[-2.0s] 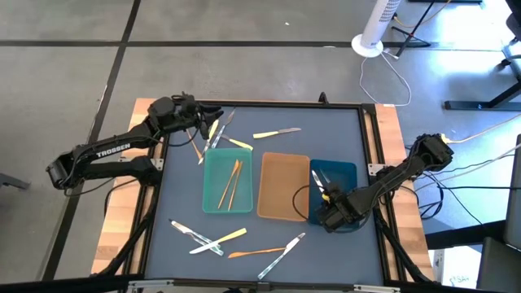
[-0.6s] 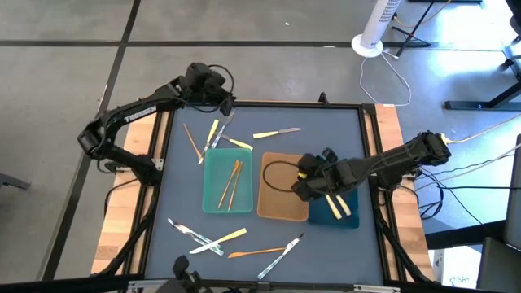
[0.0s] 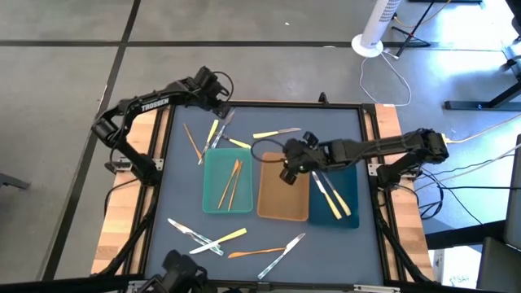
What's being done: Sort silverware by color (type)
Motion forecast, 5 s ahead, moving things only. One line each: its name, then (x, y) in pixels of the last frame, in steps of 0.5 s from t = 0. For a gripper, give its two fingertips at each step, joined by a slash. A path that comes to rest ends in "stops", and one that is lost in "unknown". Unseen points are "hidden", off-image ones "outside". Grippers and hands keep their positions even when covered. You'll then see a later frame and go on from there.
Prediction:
robot's left gripper: (220, 106)/(224, 109) (215, 114)/(219, 116) (212, 112)/(216, 115) (212, 112)/(216, 115) (212, 117)/(216, 119) (214, 118)/(218, 121) (208, 119)/(216, 123) (210, 120)/(217, 125) (209, 119)/(217, 123) (210, 126)/(217, 130) (212, 127)/(219, 131)

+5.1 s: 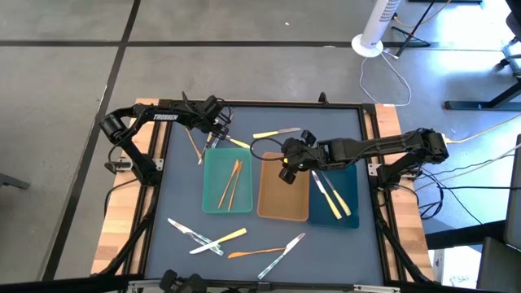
yellow-handled knife: (208, 142) (208, 142) (207, 142) (206, 141) (208, 134) (217, 125) (224, 124) (229, 133) (238, 142) (244, 149) (246, 151)
robot's left gripper: (212, 127)/(219, 131) (212, 128)/(219, 131) (214, 128)/(217, 130) (214, 128)/(217, 129) (216, 121)/(219, 122) (227, 111)/(229, 113) (239, 114)/(240, 118) (247, 128)/(247, 132) (258, 144)/(258, 148) (262, 153)/(261, 157) (262, 156)/(261, 160)
robot's right gripper: (280, 158)/(285, 150) (280, 158)/(285, 150) (280, 158)/(285, 150) (280, 158)/(285, 150) (280, 158)/(285, 150) (276, 157)/(281, 149) (271, 152)/(276, 144) (268, 142)/(274, 137) (269, 141)/(274, 138) (268, 151)/(273, 151) (265, 158)/(270, 158)

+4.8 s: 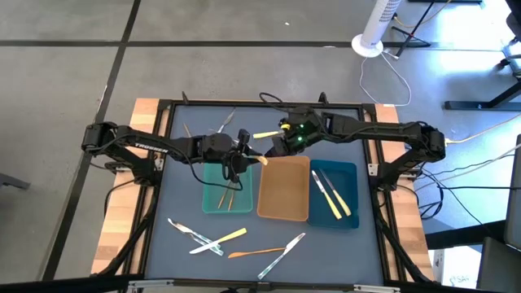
yellow-handled knife: (246, 151) (246, 151) (247, 151) (247, 151) (247, 151) (247, 151) (247, 151) (248, 151) (249, 151) (251, 151) (256, 149)
robot's left gripper: (262, 156)/(261, 160) (262, 157)/(261, 161) (262, 157)/(261, 161) (262, 157)/(261, 161) (262, 157)/(261, 161) (262, 156)/(261, 160) (262, 155)/(261, 159) (262, 155)/(261, 159) (262, 150)/(260, 157) (261, 147)/(260, 155) (259, 143)/(258, 151)

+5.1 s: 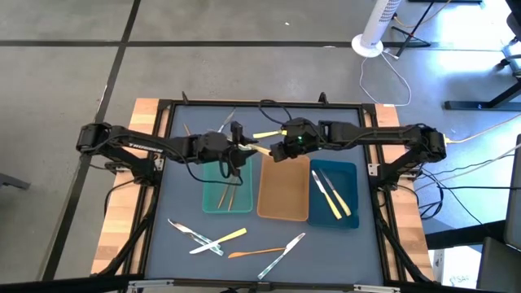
yellow-handled knife: (257, 148) (272, 141) (302, 144) (319, 162) (329, 180) (334, 185) (333, 186) (332, 187) (329, 189) stops
robot's left gripper: (258, 142)/(258, 150) (252, 132)/(252, 141) (239, 118)/(241, 126) stops
robot's right gripper: (271, 154)/(272, 154) (289, 148)/(290, 148) (319, 157)/(320, 157) (335, 176)/(336, 176) (344, 193)/(345, 193) (348, 197)/(349, 197) (346, 198)/(347, 198) (343, 201)/(344, 201) (340, 205)/(341, 204) stops

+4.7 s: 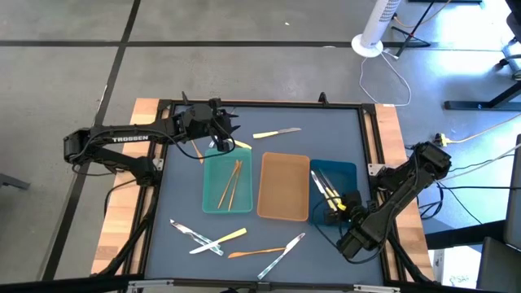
robot's left gripper: (239, 117)/(240, 125) (239, 117)/(240, 125) (239, 117)/(240, 125) (239, 117)/(240, 125) (239, 117)/(240, 125) (239, 117)/(240, 125) (239, 117)/(241, 125) (237, 113)/(240, 121) (229, 99)/(234, 105) (216, 103)/(221, 108) (222, 118)/(226, 122)
robot's right gripper: (339, 205)/(340, 205) (338, 207)/(339, 207) (338, 208)/(339, 208) (338, 208)/(339, 208) (337, 208)/(340, 208) (336, 209)/(342, 207) (336, 208)/(342, 207) (338, 203)/(345, 201) (327, 185)/(333, 182) (314, 168)/(320, 165) (290, 160)/(293, 155)

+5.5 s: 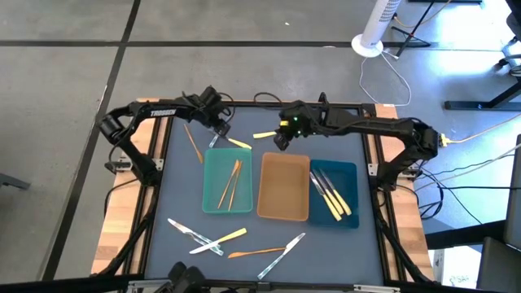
knife with pale blue handle: (222, 128) (222, 128) (222, 128) (222, 128) (222, 127) (224, 126) (241, 114) (264, 101) (274, 98) (280, 98) (280, 99)
robot's left gripper: (220, 124)/(225, 127) (220, 127)/(225, 130) (221, 128)/(226, 132) (221, 129)/(225, 132) (223, 129)/(224, 130) (224, 129)/(224, 130) (240, 115)/(241, 115) (265, 102)/(266, 103) (276, 100)/(276, 100) (279, 103)/(280, 103) (280, 104)/(280, 105)
robot's right gripper: (276, 131)/(279, 127) (276, 130)/(279, 126) (276, 130)/(279, 126) (276, 130)/(279, 126) (276, 130)/(279, 126) (276, 130)/(279, 126) (272, 126)/(277, 123) (274, 119)/(278, 117) (270, 115)/(275, 113) stops

